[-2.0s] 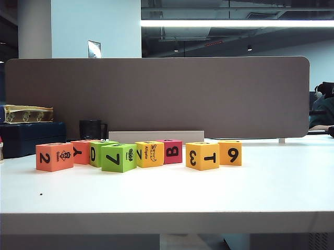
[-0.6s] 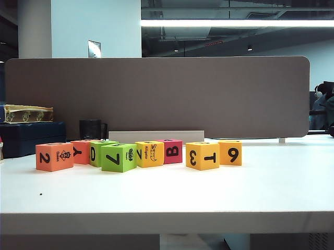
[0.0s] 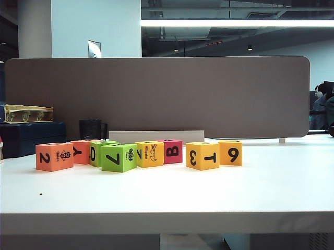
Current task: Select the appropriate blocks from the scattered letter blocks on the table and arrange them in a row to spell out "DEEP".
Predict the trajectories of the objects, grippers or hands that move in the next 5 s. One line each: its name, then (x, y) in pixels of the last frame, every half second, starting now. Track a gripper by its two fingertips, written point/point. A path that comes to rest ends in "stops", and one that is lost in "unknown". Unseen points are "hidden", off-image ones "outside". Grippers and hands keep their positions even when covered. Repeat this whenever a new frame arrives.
robot's left gripper: outside outside outside outside outside outside outside outside (10, 45)/(10, 45) (35, 71)/(49, 65) (35, 90)/(63, 85)
robot's right gripper: outside outside outside outside (319, 10)/(319, 10) (297, 11)/(297, 11) (298, 12)/(298, 12) (299, 14)/(299, 14) stops

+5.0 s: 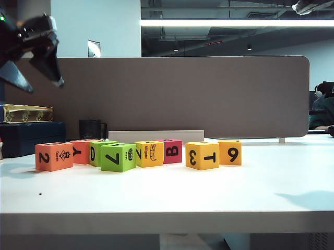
orange block marked 2: (54, 157) (54, 157) (55, 157) (59, 156) (60, 158) (60, 158) (61, 158) (68, 156) (81, 152) (89, 161) (93, 164)
robot's left gripper: (35, 92)/(63, 88) (36, 139)/(64, 139) (36, 154)/(65, 156) (49, 155)/(69, 155) (53, 137)/(75, 133) (47, 133)/(73, 136) (49, 154)/(72, 159) (52, 156)/(71, 155) (76, 151)/(100, 148) (75, 162)/(102, 160) (76, 161)/(115, 157)
robot's right gripper: (299, 15)/(299, 15) (299, 16)/(299, 16) (301, 20)/(301, 20) (301, 21)/(301, 21) (301, 21)/(301, 21) (301, 21)/(301, 21) (301, 21)/(301, 21) (301, 21)/(301, 21) (302, 24)/(302, 24) (305, 28)/(305, 28) (305, 28)/(305, 28)

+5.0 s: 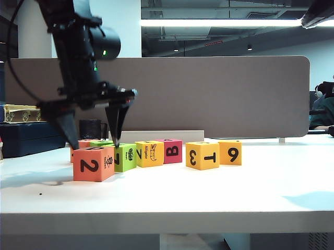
green block marked 7: (119, 158) (119, 158) (120, 158) (127, 153) (135, 146) (134, 156) (135, 160) (135, 166) stops
yellow alligator block: (149, 154) (149, 154) (149, 154) (153, 154) (159, 154) stops
robot's left gripper: (78, 154)/(116, 150) (105, 135)/(134, 136) (113, 155)/(133, 156) (128, 137)/(150, 132) (125, 148)/(150, 145) (124, 158)/(149, 155) (124, 162)/(151, 159) (123, 161)/(155, 157) (137, 120)/(163, 118) (145, 138)/(170, 145) (148, 141)/(172, 148)

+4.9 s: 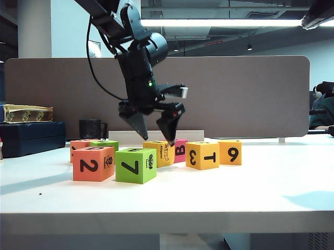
green block marked 7: (136, 166) (136, 166) (136, 166) (138, 165) (137, 165) (136, 165) (132, 163) (125, 162) stops
yellow alligator block: (159, 154) (158, 154) (164, 117) (165, 131) (167, 145) (168, 160) (166, 161) (158, 160) stops
robot's left gripper: (148, 138)/(173, 144) (152, 145)/(167, 149) (157, 111)/(171, 111) (163, 127)/(171, 124) (182, 125)/(190, 125) (169, 154)/(174, 154) (167, 152)/(171, 155) (159, 150)/(164, 153) (161, 152)/(166, 156) (157, 151)/(161, 157) (154, 150)/(160, 156)
robot's right gripper: (305, 29)/(305, 29) (307, 30)/(307, 30) (308, 31)/(308, 31) (308, 31)/(308, 31) (308, 32)/(308, 32) (311, 36)/(311, 36) stops

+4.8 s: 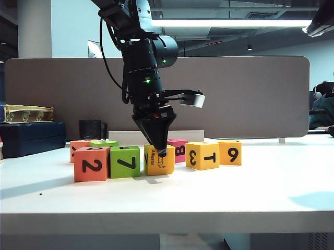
yellow block marked 3 and T: (202, 156) (202, 156) (202, 156) (202, 156) (202, 156) (199, 152) (193, 143) (195, 136) (195, 141) (196, 149) (198, 156)
robot's left gripper: (155, 150)/(160, 156) (142, 159)/(149, 170) (151, 130)/(163, 139) (188, 116)/(205, 119) (198, 138)/(217, 143) (200, 145)/(215, 147) (188, 129)/(208, 126) (190, 131)/(212, 125) (182, 134)/(205, 128) (179, 141)/(202, 136) (184, 149)/(208, 144)

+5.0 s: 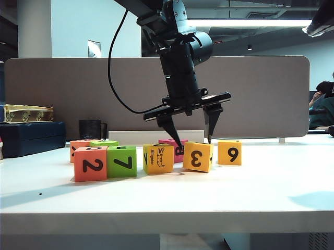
yellow block marked 3 and T: (198, 157) (203, 157) (206, 157) (208, 157) (208, 157) (208, 157) (210, 157) (209, 156) (202, 139) (198, 135) (196, 141)
robot's left gripper: (183, 149)/(208, 144) (187, 151)/(216, 143) (188, 147)/(217, 140) (189, 123)/(212, 123) (198, 126)/(221, 127) (195, 141)/(220, 143) (200, 152)/(219, 154) (199, 152)/(222, 151) (192, 132)/(215, 127) (187, 134)/(210, 128) (184, 137)/(205, 130)

